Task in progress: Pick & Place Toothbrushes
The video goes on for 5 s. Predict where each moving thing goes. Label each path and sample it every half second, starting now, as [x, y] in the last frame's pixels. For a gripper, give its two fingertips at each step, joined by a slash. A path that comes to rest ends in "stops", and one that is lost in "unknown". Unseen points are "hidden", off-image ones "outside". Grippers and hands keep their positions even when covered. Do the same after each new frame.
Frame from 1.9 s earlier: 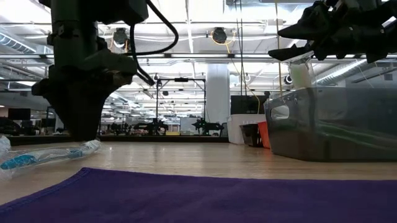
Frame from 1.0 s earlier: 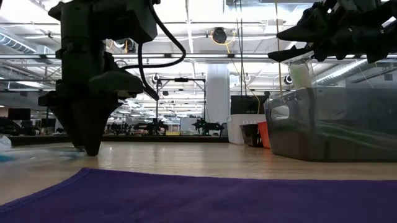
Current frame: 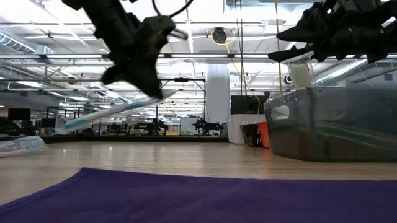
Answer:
wrapped blue toothbrush: [116, 110] [188, 72] [215, 50] [219, 47] [219, 48] [219, 48] [224, 50] [228, 51] [233, 53] [242, 68] [250, 82]
robot's left gripper: [160, 101]/[160, 101] [217, 52]/[217, 51] [227, 25]/[227, 25] [228, 23]/[228, 23] [228, 24]/[228, 23] [228, 23]/[228, 23] [231, 26]/[232, 26] [229, 30]/[232, 24] [227, 34]/[232, 25] [226, 39]/[231, 31] [226, 39]/[231, 32]
robot's right gripper: [278, 34]/[271, 51] [270, 26]/[265, 43] [255, 24]/[251, 41] [235, 23]/[233, 39] [230, 25]/[229, 36] [230, 28]/[229, 34] [226, 35]/[226, 36] [227, 36]/[227, 36] [235, 38]/[235, 38] [244, 53]/[244, 53] [253, 71]/[254, 71]

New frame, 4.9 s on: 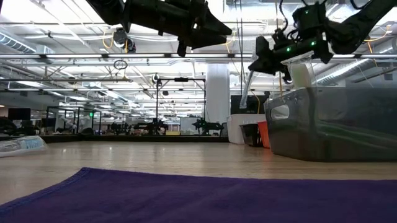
wrapped blue toothbrush: [249, 81] [252, 90] [254, 100] hidden hidden hidden hidden hidden hidden hidden hidden
wrapped blue toothbrush: [10, 148] [10, 148] [10, 148] [10, 148] [10, 148] [10, 148] [10, 148] [10, 148] [11, 148] [14, 149] [31, 149]
robot's left gripper: [226, 39]/[231, 32] [226, 41]/[231, 34] [226, 42]/[231, 34] [225, 44]/[230, 37] [219, 64]/[224, 58] [132, 124]/[138, 120] [57, 130]/[66, 130] outside/[2, 131] outside outside [39, 154]/[39, 154]
robot's right gripper: [253, 65]/[253, 65] [252, 82]/[253, 82] [248, 86]/[252, 89] [247, 79]/[255, 85] [248, 63]/[254, 71] [243, 61]/[247, 70] [242, 60]/[246, 69] [243, 64]/[247, 73] stops

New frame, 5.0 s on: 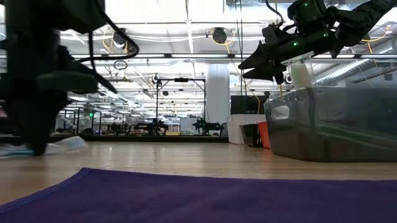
wrapped blue toothbrush: [31, 149] [101, 120] [177, 71] [195, 67] [212, 63] [229, 59] [229, 62] [234, 71] [247, 83] [247, 98] [246, 102]
robot's left gripper: [39, 154]/[39, 154] [127, 113]/[127, 113] [188, 60]/[188, 60] [226, 42]/[226, 42] [234, 47]/[234, 47] [233, 47]/[233, 47] [230, 50]/[233, 49] [221, 59]/[228, 58] [219, 61]/[227, 60] stops
robot's right gripper: [243, 65]/[247, 73] [244, 67]/[248, 74] [243, 62]/[245, 70] [239, 38]/[239, 50] [238, 36]/[239, 48] [238, 41]/[238, 43] [238, 43]/[239, 43] [242, 52]/[243, 52] [256, 64]/[256, 64] [256, 79]/[256, 80] [254, 82]/[256, 84]

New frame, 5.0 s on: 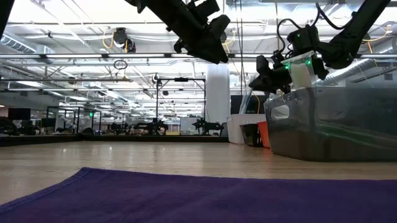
wrapped blue toothbrush: [246, 102] [258, 103] [261, 111] [262, 114] stops
robot's left gripper: [219, 62]/[227, 61] [218, 63]/[226, 62] [215, 67]/[222, 66] [179, 80]/[185, 79] [139, 78]/[143, 76] [110, 98]/[114, 94] [112, 88]/[116, 79] stops
robot's right gripper: [254, 82]/[256, 84] [254, 71]/[260, 76] [258, 67]/[263, 73] [274, 67]/[274, 73] [304, 68]/[300, 71] [307, 59]/[306, 60] [307, 60]/[306, 61] [320, 31]/[318, 32] [339, 39]/[336, 40] [338, 43]/[336, 44] [338, 43]/[336, 44]

